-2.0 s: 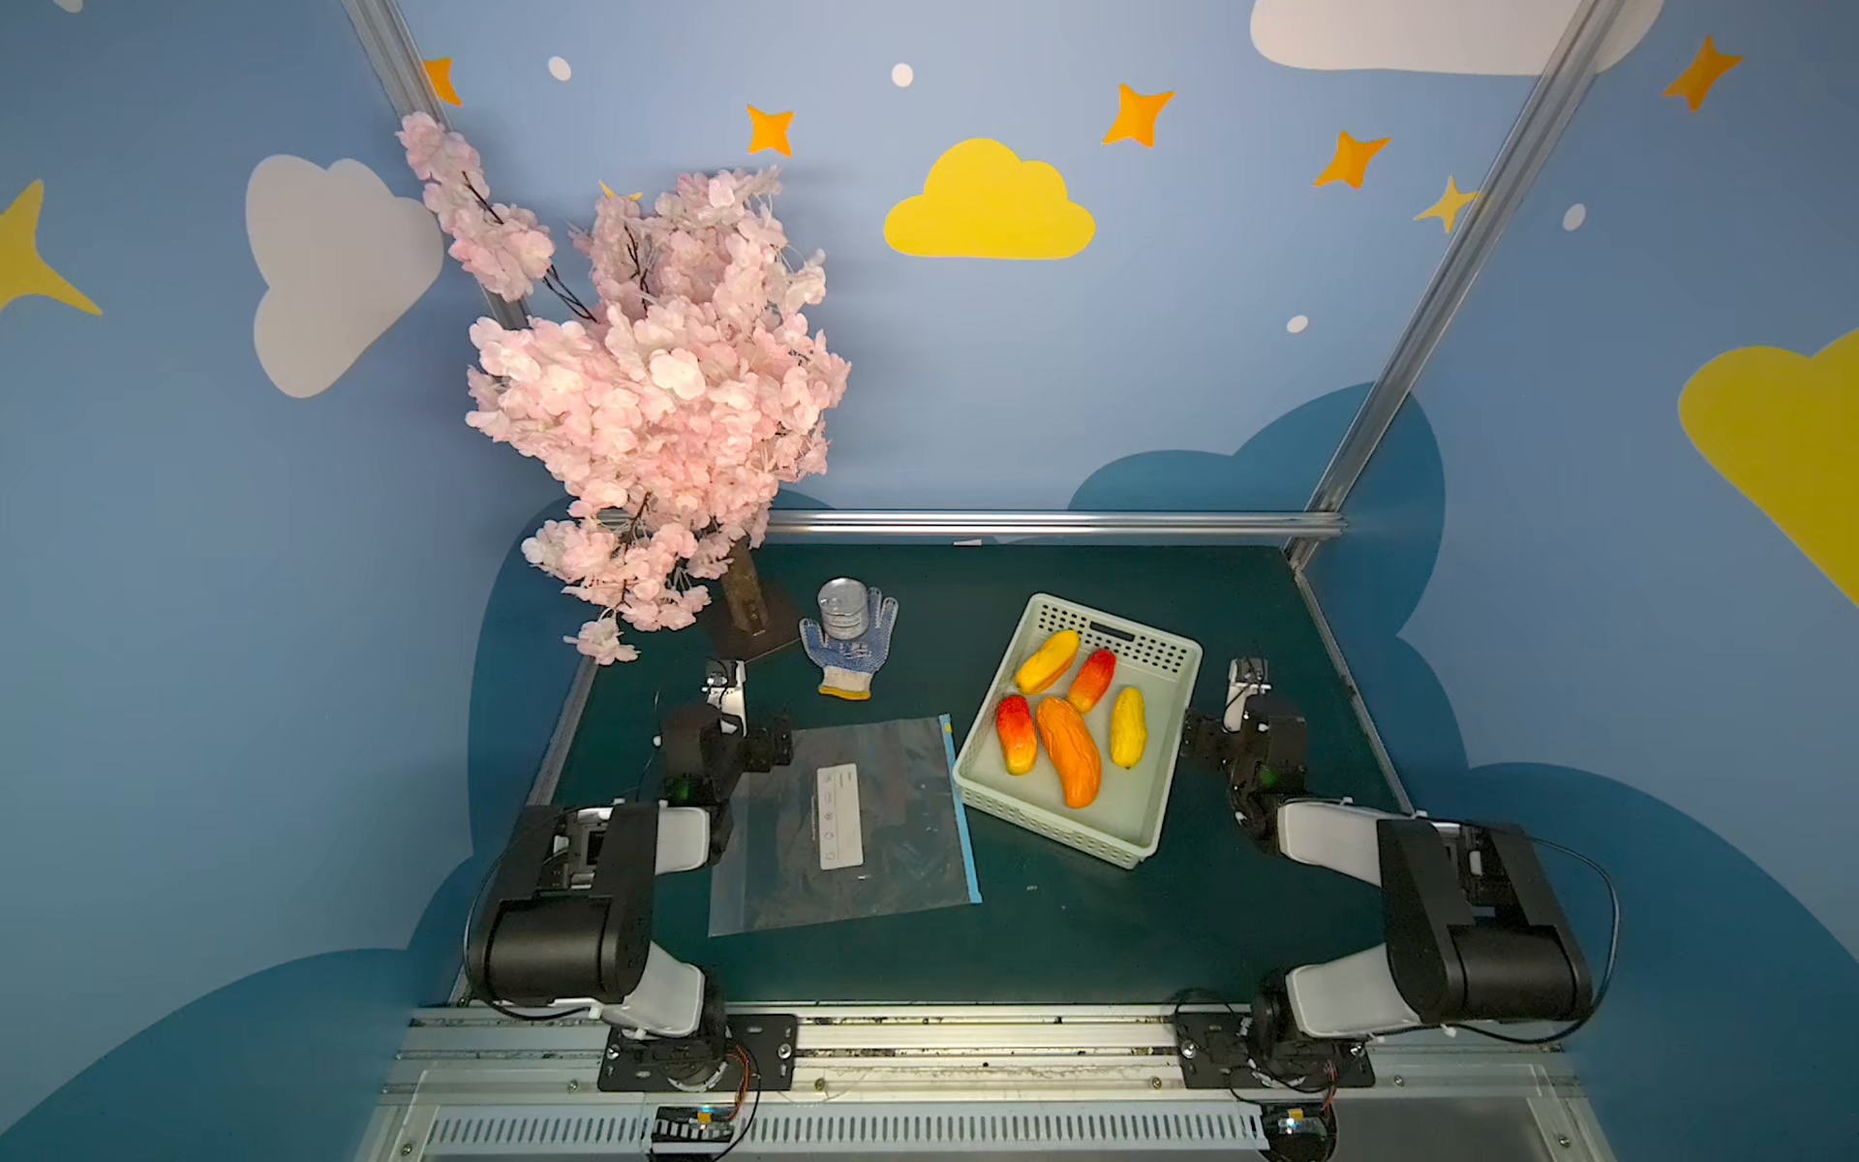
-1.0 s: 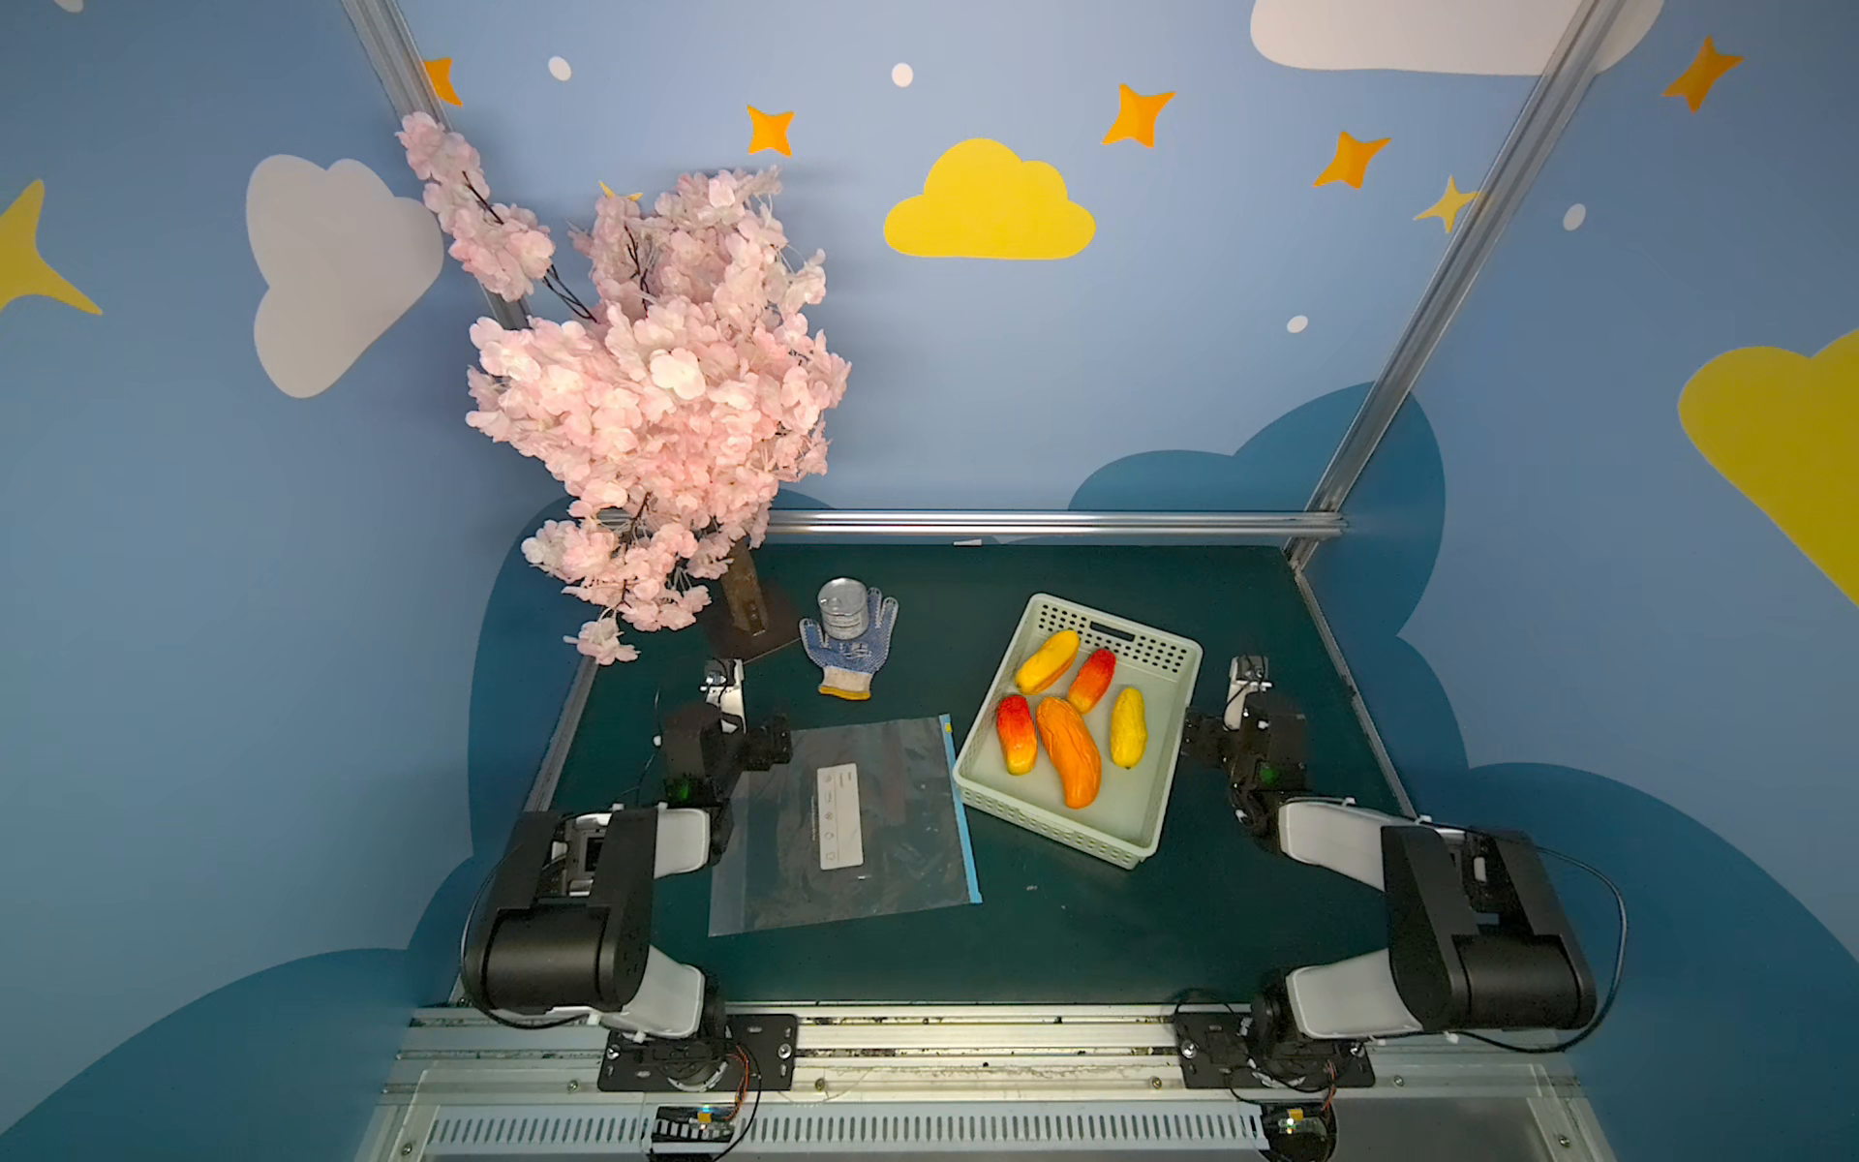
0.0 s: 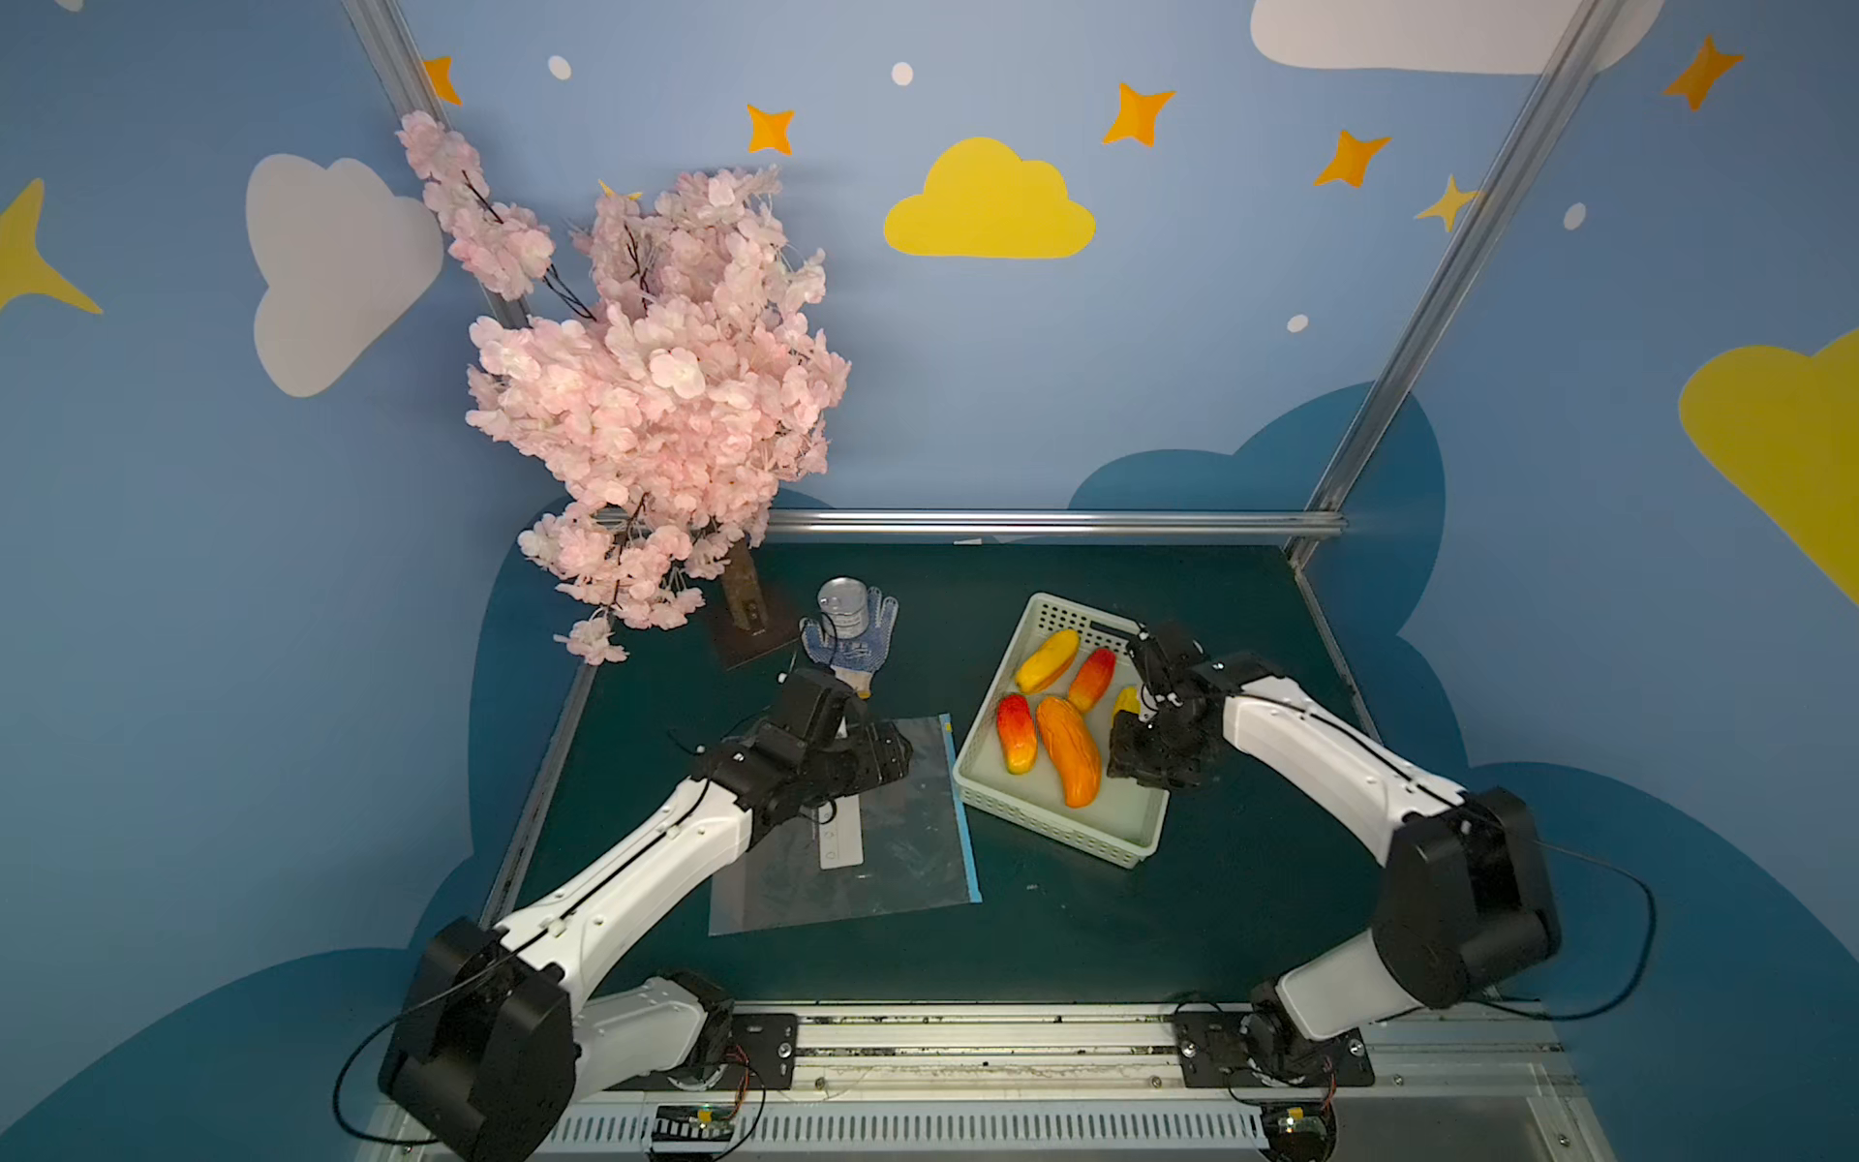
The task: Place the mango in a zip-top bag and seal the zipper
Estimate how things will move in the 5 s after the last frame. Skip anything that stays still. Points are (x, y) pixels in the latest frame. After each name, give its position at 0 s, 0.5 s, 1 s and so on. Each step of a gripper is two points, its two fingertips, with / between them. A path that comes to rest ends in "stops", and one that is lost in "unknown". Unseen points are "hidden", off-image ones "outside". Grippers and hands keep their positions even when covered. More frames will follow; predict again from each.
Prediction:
clear zip-top bag with blue zipper: (842, 822) (842, 822) (842, 822) (842, 822) (857, 818) (903, 735) (924, 709) (912, 706) (907, 712) stops
pale green plastic basket: (1078, 726) (1154, 745) (1185, 752) stops
large orange mango: (1069, 749) (1137, 772) (1165, 781) stops
red and yellow mango: (1017, 732) (1093, 776) (1124, 793) stops
small red-orange mango: (1092, 680) (1125, 694) (1139, 700) (1139, 700) (1139, 700) (1139, 700) hidden hidden hidden (1139, 700) hidden
slender yellow mango: (1046, 659) (1079, 688) (1092, 700) (1092, 700) (1092, 700) (1092, 700) (1092, 700) hidden hidden hidden hidden
yellow mango: (1127, 726) (1191, 728) hidden hidden hidden (1223, 732) hidden hidden hidden (1223, 732) hidden
left gripper: (898, 729)/(909, 767) (916, 762)/(891, 798) (901, 779)/(864, 814) (892, 779)/(863, 808) (892, 754)/(861, 789) (892, 613)/(874, 665) (932, 607)/(921, 657) (929, 607)/(918, 659) (925, 615)/(911, 663) stops
right gripper: (1112, 747)/(1107, 776) (1146, 697)/(1140, 726) (1037, 701)/(1033, 730) (944, 715)/(941, 738) (946, 708)/(945, 725) (961, 642)/(964, 654) (964, 651)/(970, 662) (961, 651)/(967, 662) (953, 656)/(967, 682) (945, 659)/(967, 697) (936, 659)/(965, 694)

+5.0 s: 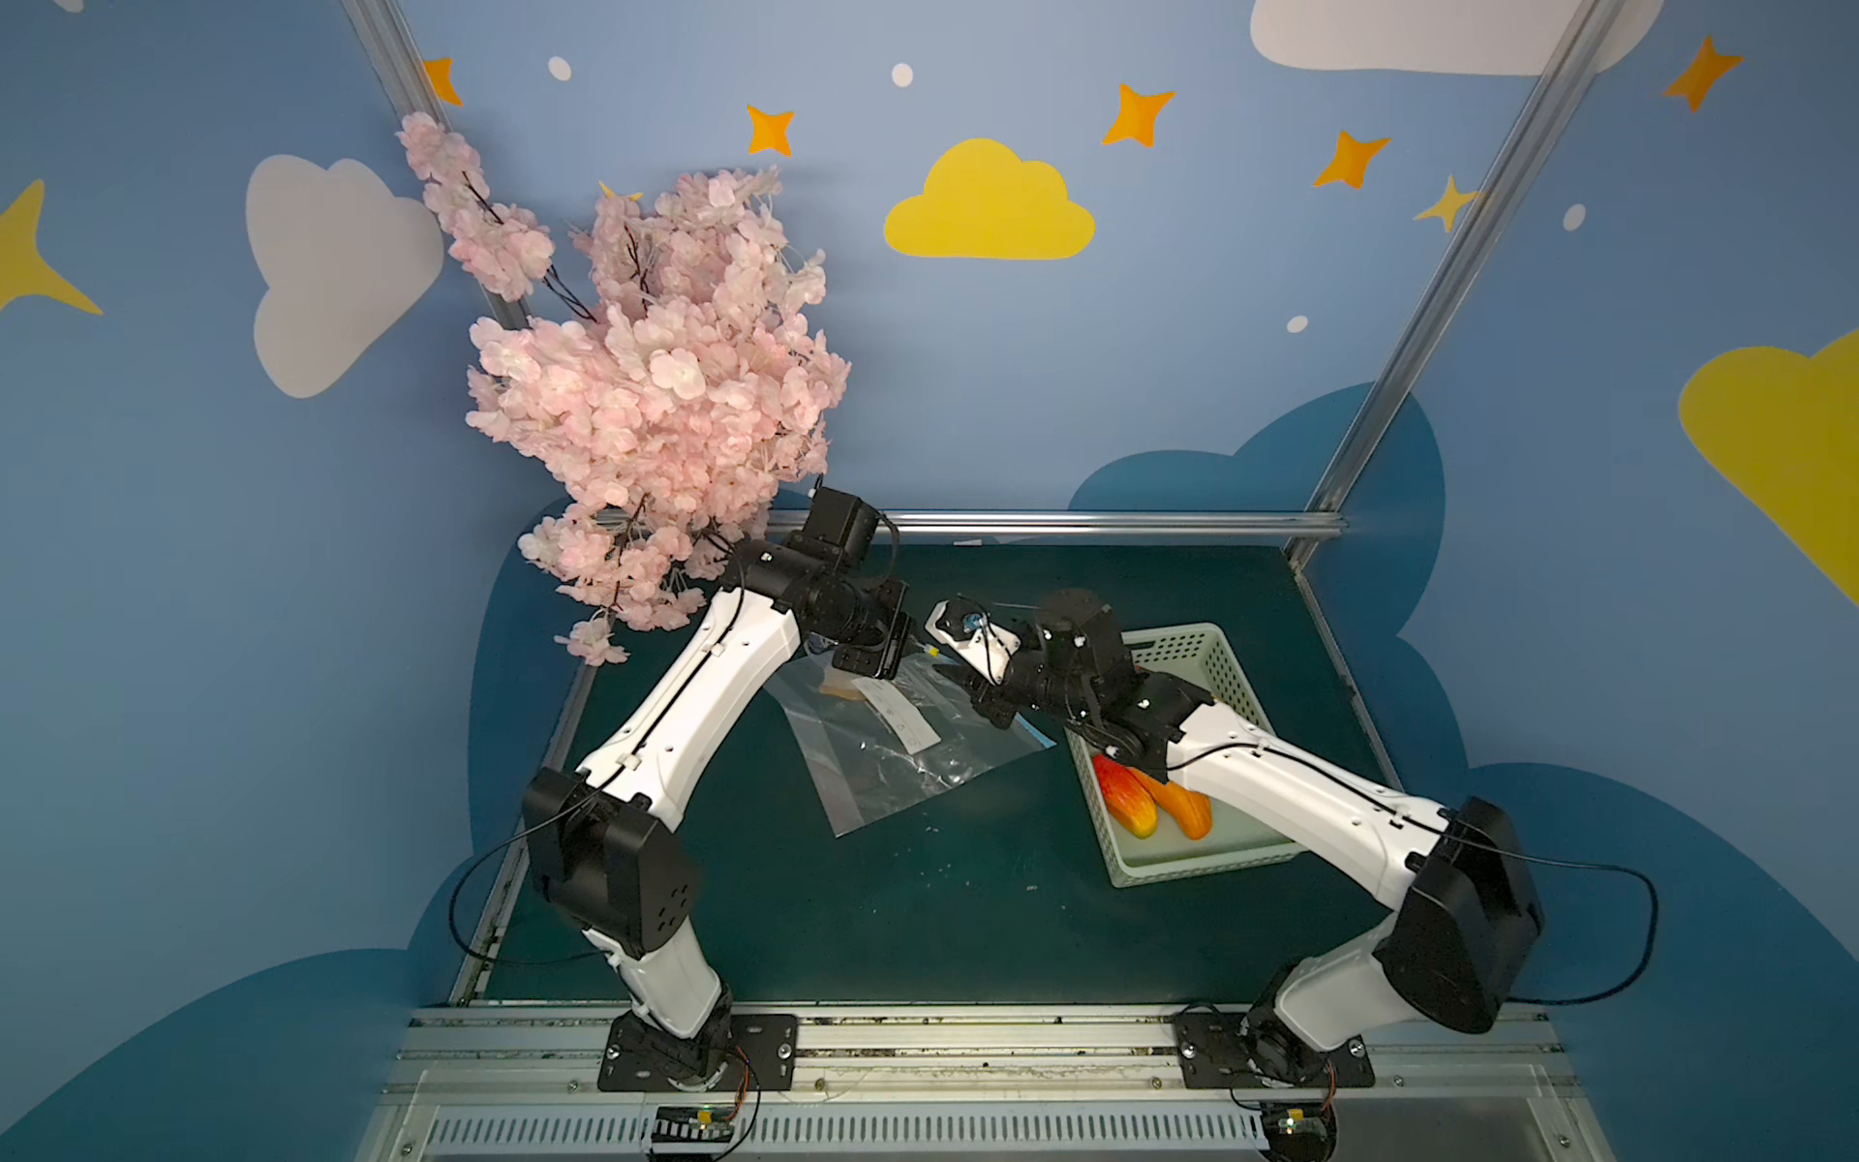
clear zip-top bag with blue zipper: (903, 720) (903, 720) (899, 720) (883, 720) (851, 744) (886, 758) (886, 763) (888, 764) (889, 764) (888, 751) (887, 736)
right gripper: (935, 659)/(964, 694) (918, 645)/(947, 683) (918, 648)/(941, 679) (924, 654)/(938, 671) (932, 662)/(944, 674) (938, 665)/(947, 677) (943, 676)/(952, 687) (944, 677)/(953, 688) (944, 677)/(953, 688) (962, 681)/(971, 692) (983, 685)/(991, 697)

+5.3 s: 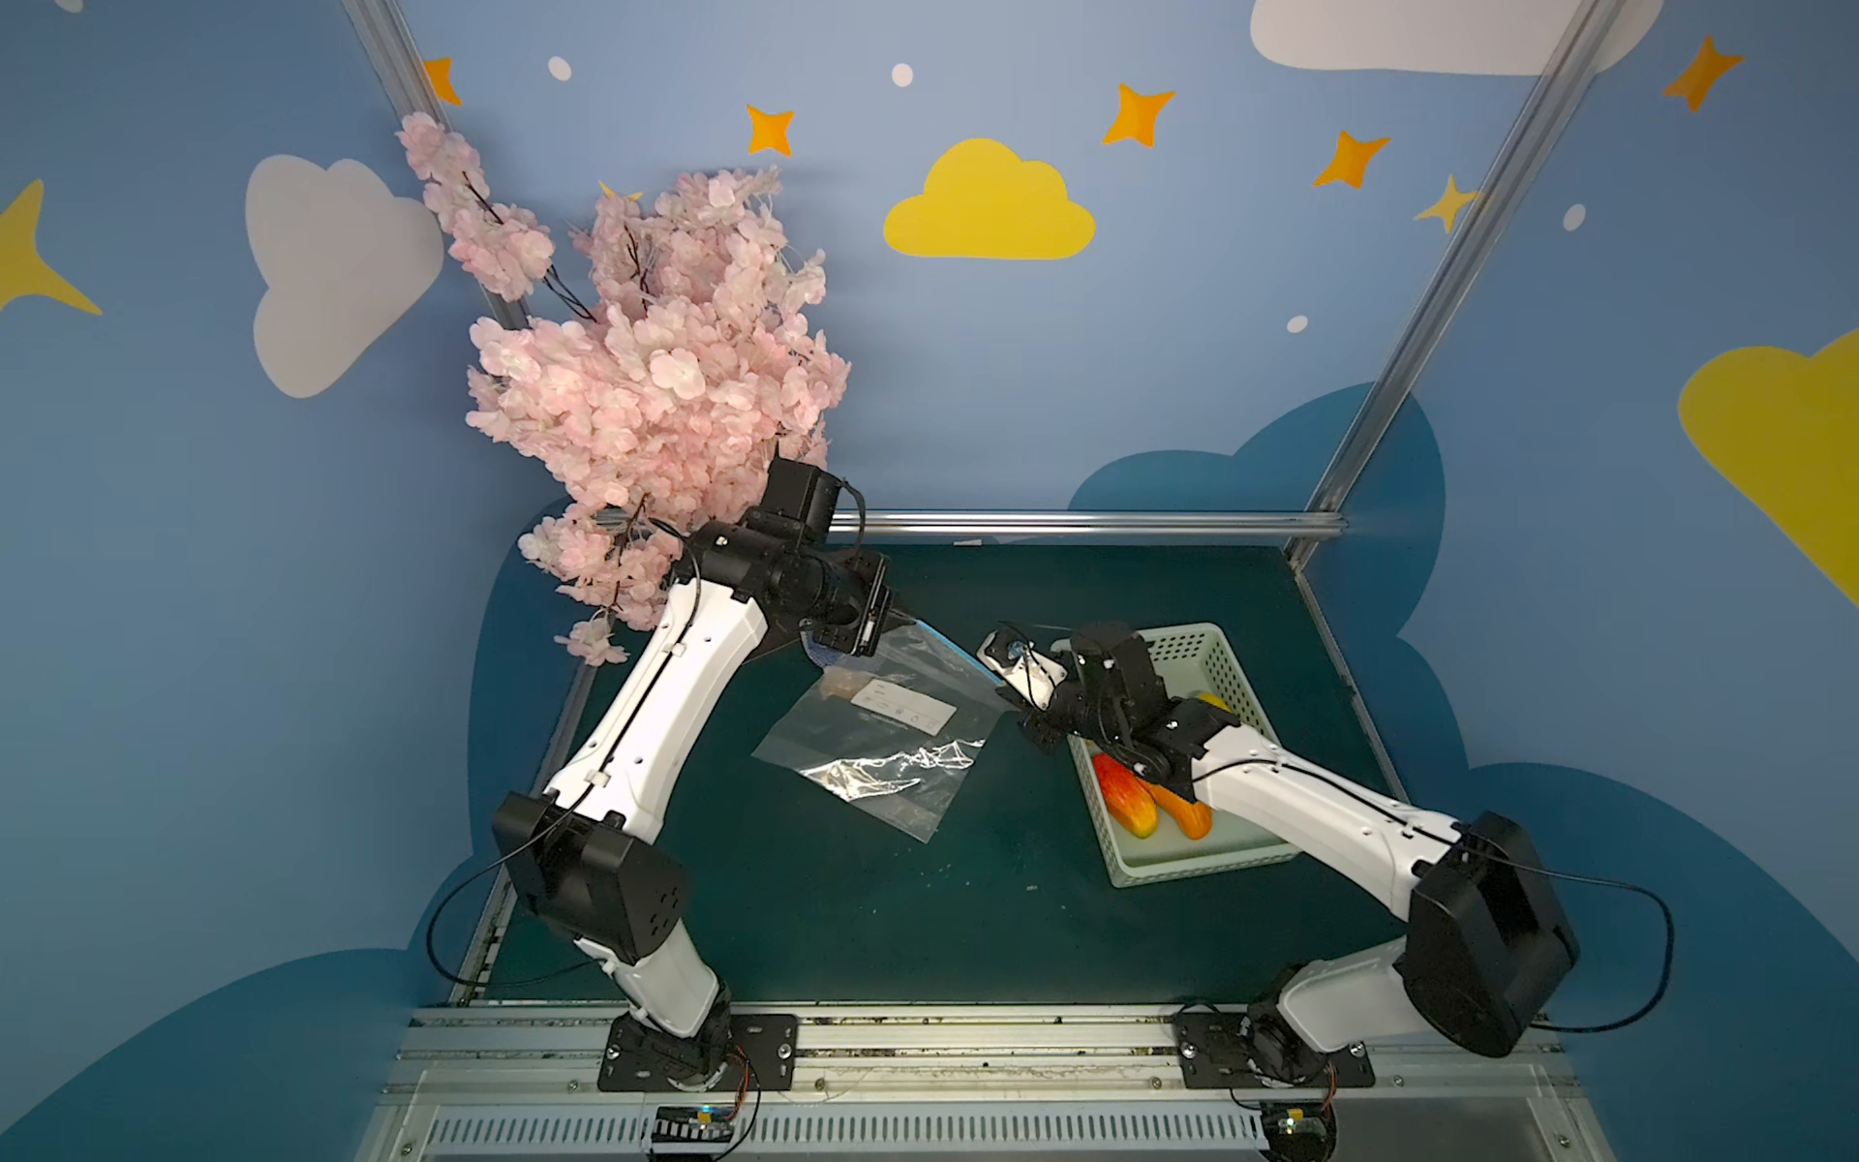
right gripper: (996, 688)/(1005, 700) (1017, 700)/(1025, 712) (1031, 712)/(1040, 723) (1036, 716)/(1044, 728) (1042, 723)/(1051, 734) (1024, 661)/(1027, 686) (982, 648)/(987, 674) (964, 656)/(968, 675) (961, 666)/(964, 679) (967, 684)/(970, 693) (967, 690)/(970, 699)

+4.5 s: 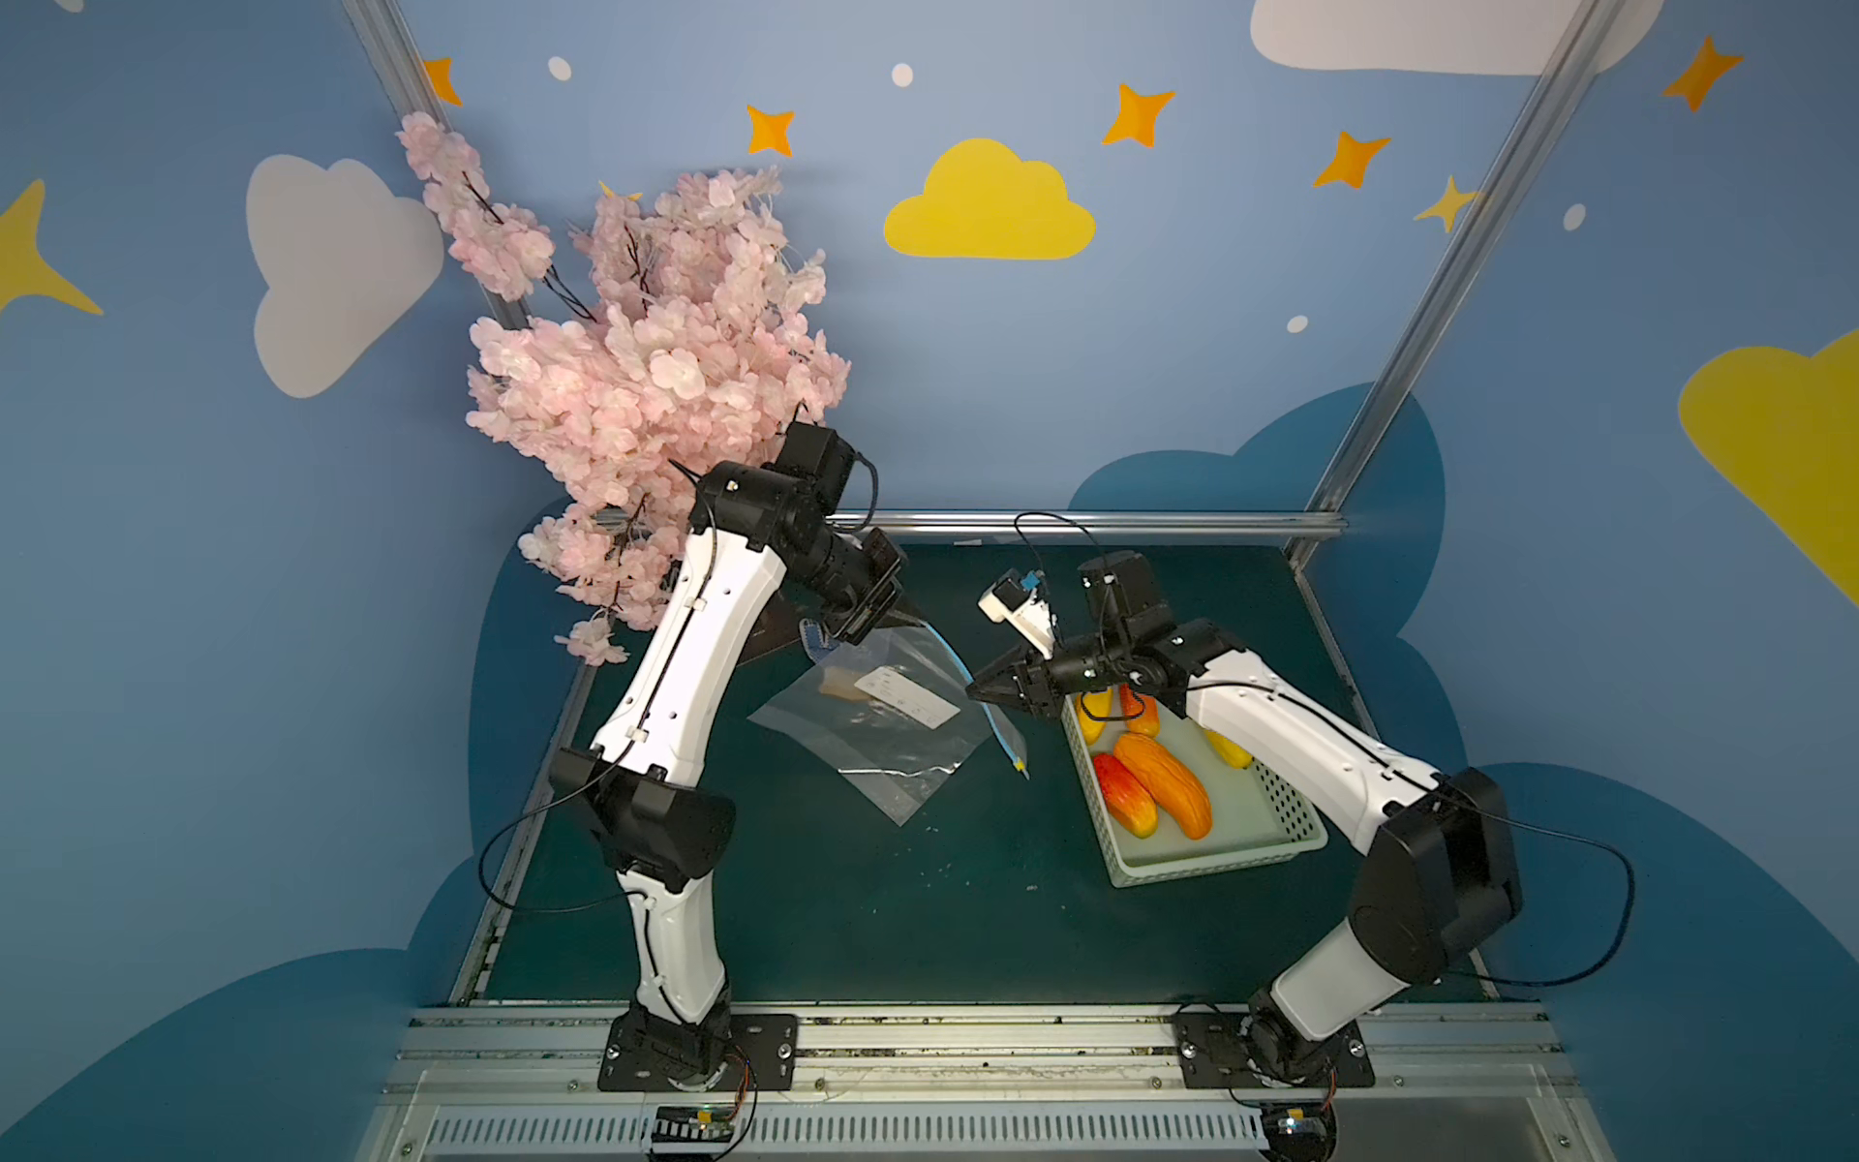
clear zip-top bag with blue zipper: (889, 718) (889, 713) (891, 709) (899, 713) (900, 720) (900, 727) (900, 731) (900, 726) (900, 726) (896, 732) (889, 759)
left gripper: (924, 619)/(918, 627) (929, 621)/(923, 630) (939, 622)/(933, 630) (948, 636)/(942, 644) (942, 637)/(936, 646) (932, 635)/(926, 644) (921, 632)/(916, 640) (913, 624)/(907, 633) (909, 619)/(903, 629) (885, 616)/(879, 627) (896, 645)/(888, 654)
right gripper: (967, 686)/(970, 694) (967, 690)/(970, 699) (958, 684)/(961, 693) (949, 685)/(952, 694) (946, 686)/(949, 695) (945, 688)/(948, 696) (943, 688)/(946, 697) (941, 686)/(944, 695) (939, 693)/(942, 702) (933, 711)/(937, 722) (937, 705)/(944, 727)

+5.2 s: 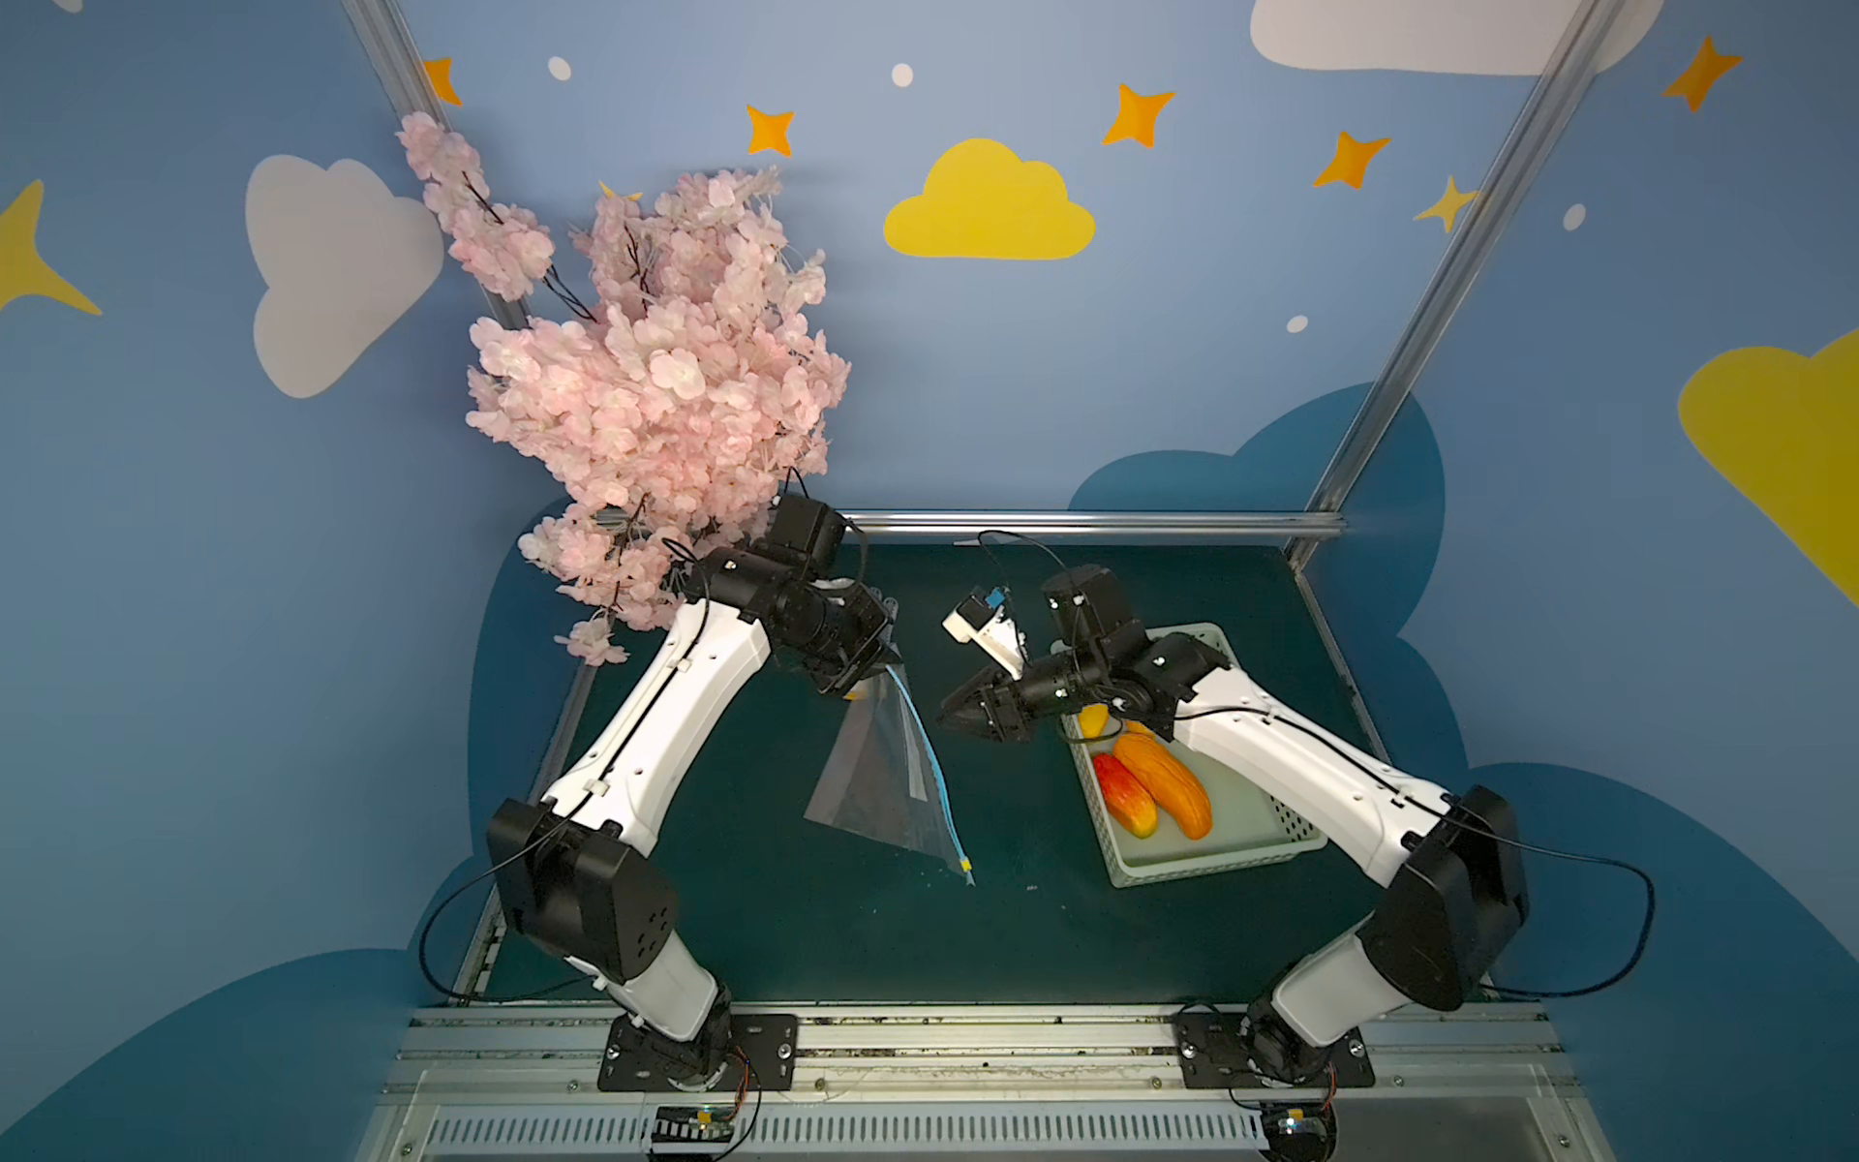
right gripper: (938, 703)/(947, 729) (921, 708)/(930, 732) (921, 705)/(929, 728) (921, 717)/(930, 740) (929, 751)/(938, 773) (941, 786)/(950, 807) stops

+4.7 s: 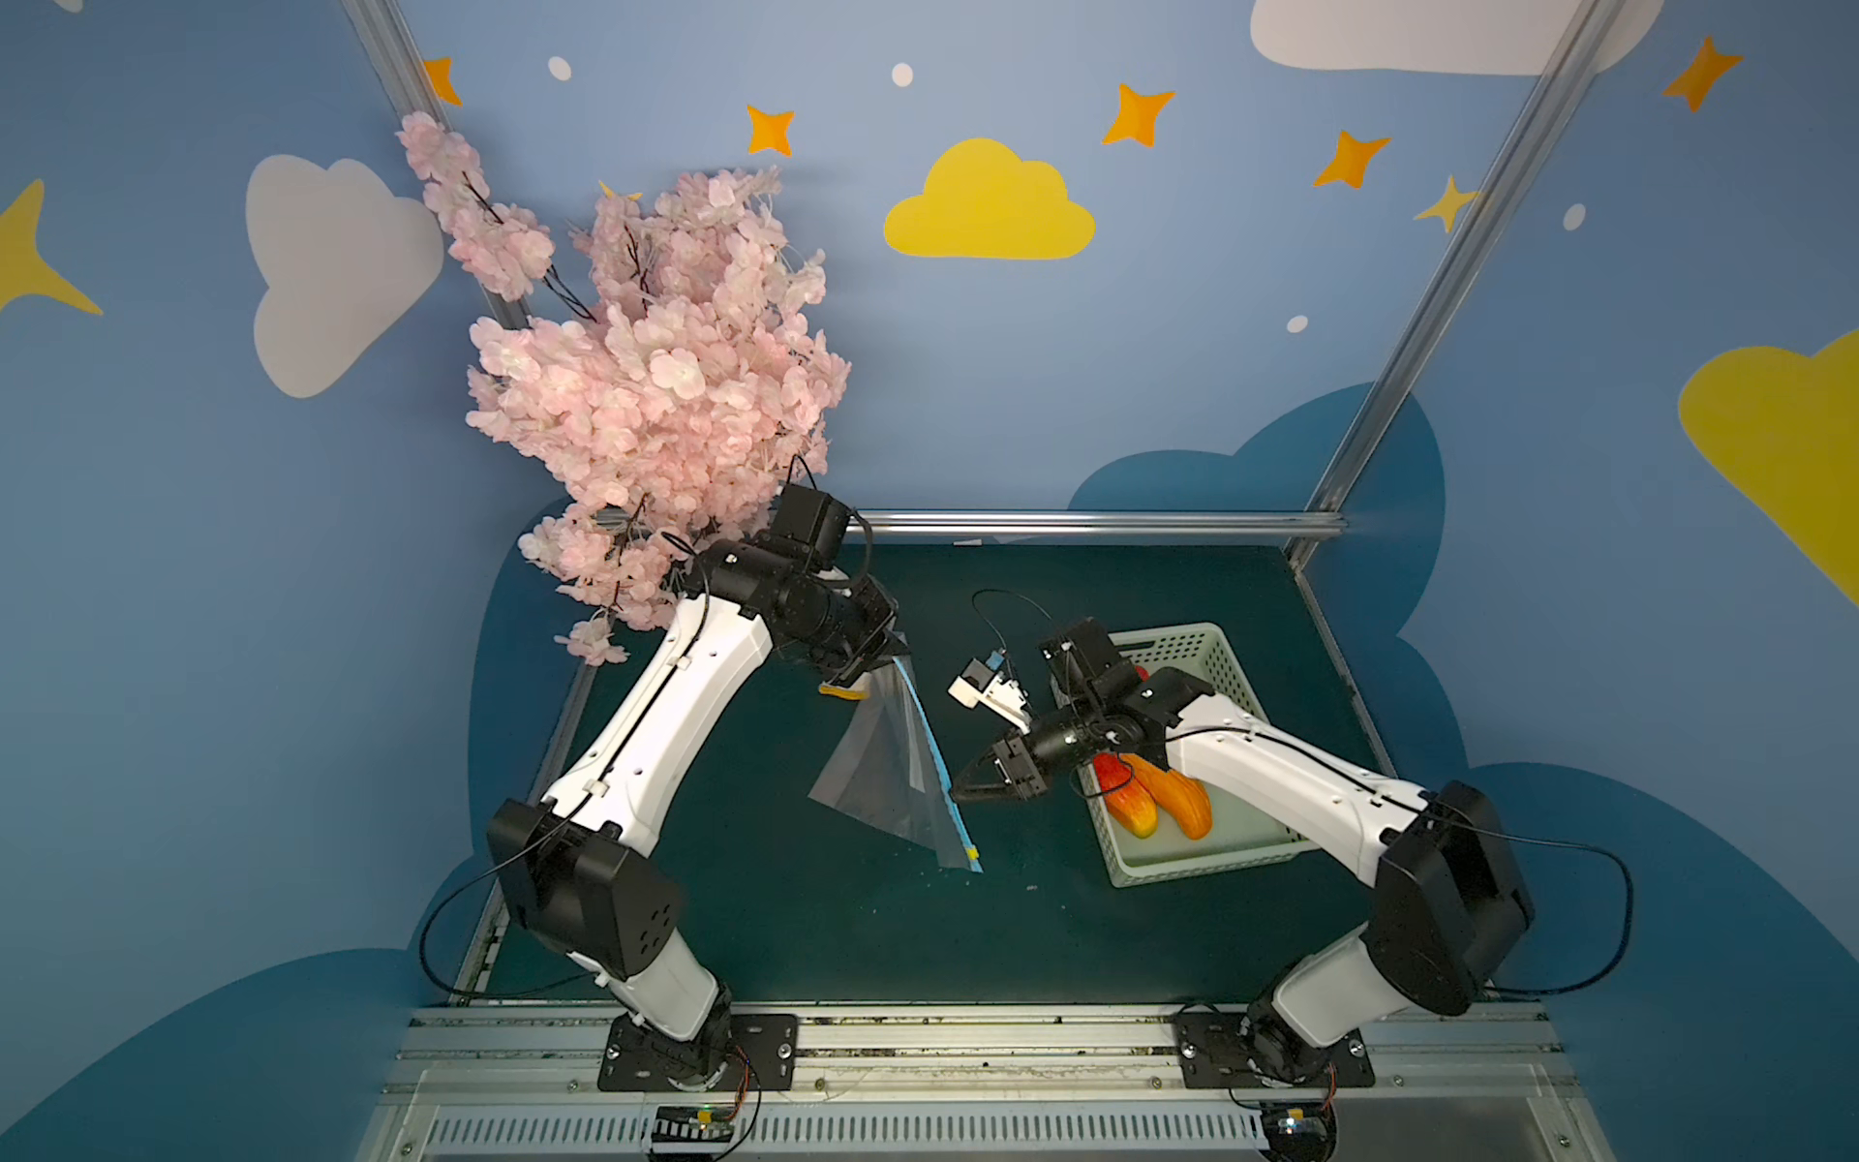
right gripper: (947, 784)/(953, 799) (947, 786)/(953, 800) (948, 787)/(954, 802) (953, 787)/(959, 802) (955, 787)/(960, 802) (950, 786)/(957, 803) (945, 780)/(957, 802) (941, 768)/(960, 797) (964, 778)/(986, 812) (979, 787)/(1002, 822) (979, 784)/(1002, 819)

